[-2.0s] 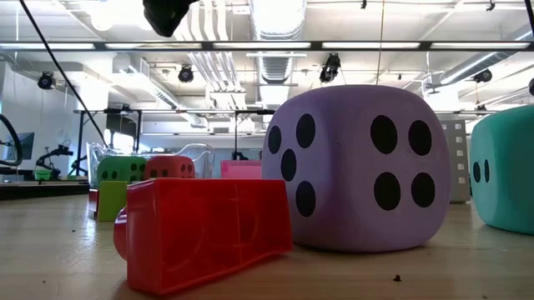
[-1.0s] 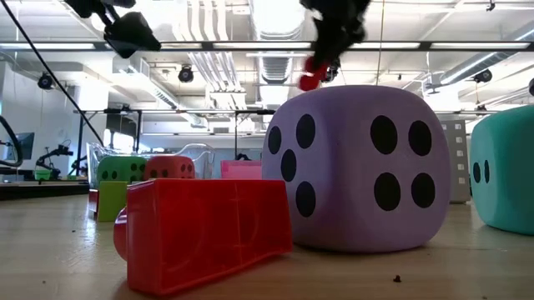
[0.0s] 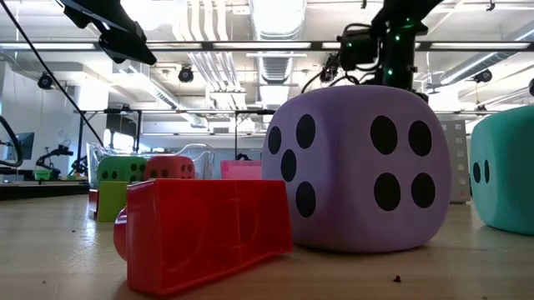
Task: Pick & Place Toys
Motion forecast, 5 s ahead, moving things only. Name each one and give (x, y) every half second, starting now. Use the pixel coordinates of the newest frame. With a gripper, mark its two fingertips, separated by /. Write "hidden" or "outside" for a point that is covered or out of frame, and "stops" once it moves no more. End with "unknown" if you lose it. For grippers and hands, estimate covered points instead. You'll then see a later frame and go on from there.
robot's left gripper: (155, 62)/(135, 30) (158, 63)/(140, 33) (157, 68)/(140, 39) (160, 66)/(143, 37) (166, 63)/(151, 34) (164, 119)/(152, 110) (150, 168)/(109, 175) (142, 182)/(79, 193) (147, 183)/(80, 194) (138, 208)/(71, 222) (123, 208)/(97, 213)
robot's right gripper: (390, 145)/(396, 144) (392, 159)/(397, 159) (390, 159)/(396, 159) (387, 161)/(400, 160) (393, 153)/(407, 152) (386, 123)/(398, 124) (356, 92)/(363, 99) (345, 94)/(353, 102) (327, 89)/(337, 99) (322, 84)/(332, 96) (307, 72)/(318, 87)

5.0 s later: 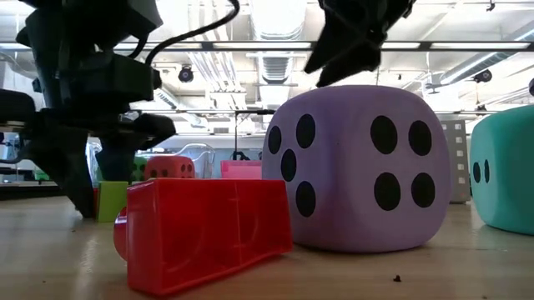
small red toy block: (102, 203) (124, 72) hidden hidden hidden hidden hidden hidden hidden hidden (312, 53)
robot's left gripper: (123, 208)/(97, 213) (143, 88)/(122, 78) outside outside outside outside outside outside outside outside (213, 5)/outside
robot's right gripper: (307, 72)/(318, 87) (285, 27)/(286, 40) outside outside outside outside outside outside outside outside (320, 77)/(326, 81)

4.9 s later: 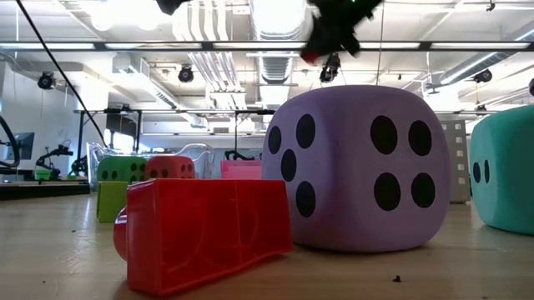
robot's left gripper: outside (199, 37)/(197, 8) (199, 45)/(197, 17) (199, 46)/(196, 18) (199, 46)/(196, 18) (199, 46)/(196, 18) (197, 48)/(194, 21) (172, 93)/(170, 70) (175, 105)/(173, 82) (194, 80)/(187, 57) (200, 62)/(188, 41)
robot's right gripper: (300, 56)/(306, 61) (367, 123)/(373, 125) (390, 155)/(394, 155) (390, 172)/(393, 172) (387, 172)/(390, 172) (386, 171)/(392, 172) (388, 169)/(395, 170) (390, 127)/(397, 133) (397, 71)/(399, 88) (477, 59)/(463, 82) (531, 91)/(477, 106)

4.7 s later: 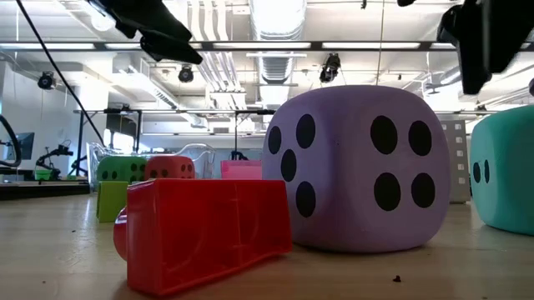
teal foam die: (524, 169) (522, 170) (519, 169) (488, 146) (458, 123) (420, 101) (292, 103) (241, 80) (241, 32) (233, 23) (228, 11)
robot's left gripper: (201, 61)/(190, 39) (196, 67)/(183, 48) (193, 71)/(181, 52) (192, 72)/(180, 53) (192, 72)/(180, 53) (189, 70)/(176, 51) (173, 62)/(159, 40) (167, 60)/(153, 47) (191, 51)/(182, 52) (209, 23)/(208, 36) (210, 4)/(206, 14)
robot's right gripper: (498, 73)/(474, 93) outside/(503, 105) outside/(514, 137) outside/(518, 146) (520, 141)/(499, 132) (406, 79)/(401, 75) (281, 84)/(280, 80) (241, 58)/(242, 56) outside/(254, 4) outside/(247, 3) outside

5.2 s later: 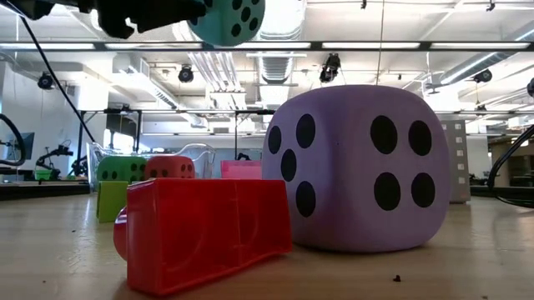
teal foam die: (226, 7) (227, 2) (230, 0) (233, 0) (234, 0) (230, 0) (232, 0) (233, 40) (235, 80) (240, 121) (246, 154)
robot's left gripper: outside/(205, 6) outside outside outside outside outside outside (200, 4)/(200, 4) (202, 78)/(202, 78) (206, 124)/(206, 124) (216, 162)/(216, 162)
robot's right gripper: outside outside outside outside outside outside outside outside/(223, 2) (216, 59)/(218, 62) (230, 111)/(232, 112) (243, 150)/(243, 151)

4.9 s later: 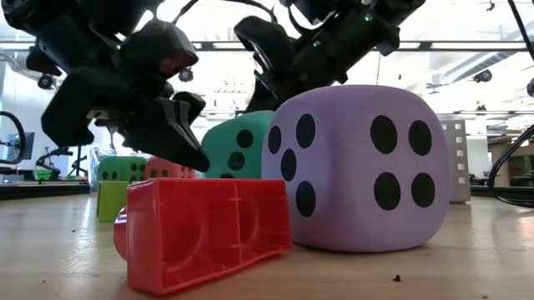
robot's left gripper: (214, 158)/(213, 158) (217, 157)/(217, 157) (216, 158)/(212, 159) (219, 143)/(204, 142) (212, 145)/(200, 139) (202, 116)/(197, 91) (210, 128)/(219, 100) (211, 129)/(221, 96) (203, 139)/(222, 90) (195, 146)/(222, 93) (192, 175)/(228, 121)
robot's right gripper: (238, 145)/(239, 146) (250, 159)/(251, 160) (248, 153)/(249, 154) (235, 132)/(249, 145) (234, 101)/(247, 115) (264, 82)/(275, 95) (277, 72)/(288, 82) (280, 69)/(291, 78) (281, 70)/(292, 79) (283, 67)/(293, 77) (303, 99)/(312, 108)

